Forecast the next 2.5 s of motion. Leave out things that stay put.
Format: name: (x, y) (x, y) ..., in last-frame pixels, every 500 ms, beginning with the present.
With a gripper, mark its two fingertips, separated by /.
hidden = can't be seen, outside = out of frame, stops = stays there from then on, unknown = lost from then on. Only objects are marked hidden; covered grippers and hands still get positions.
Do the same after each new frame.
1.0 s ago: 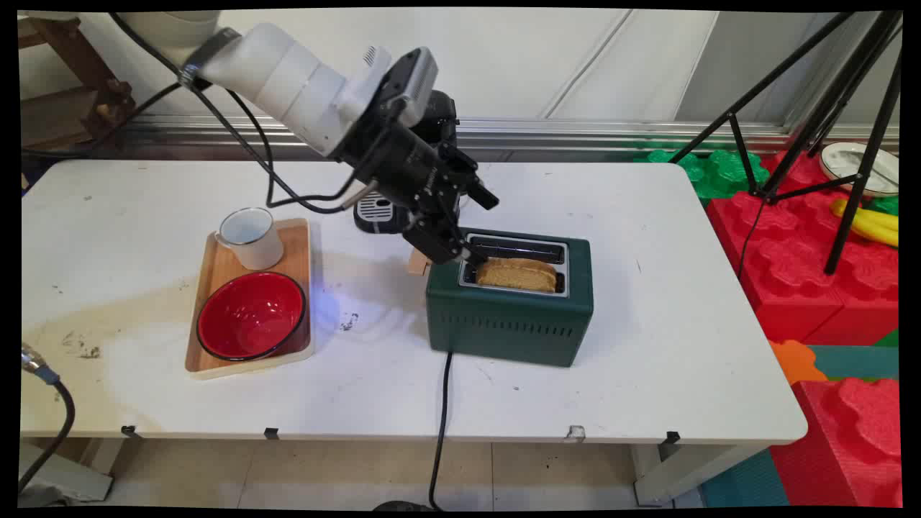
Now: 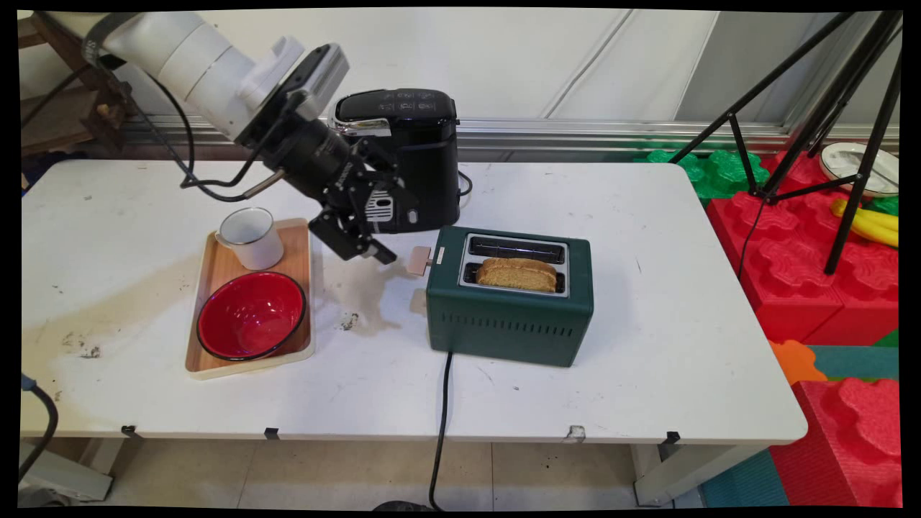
black robot gripper: (391, 260)/(409, 211) (397, 260)/(409, 226) (402, 259)/(409, 240) (409, 259)/(412, 252) (419, 264)/(423, 256) (423, 269)/(427, 262)

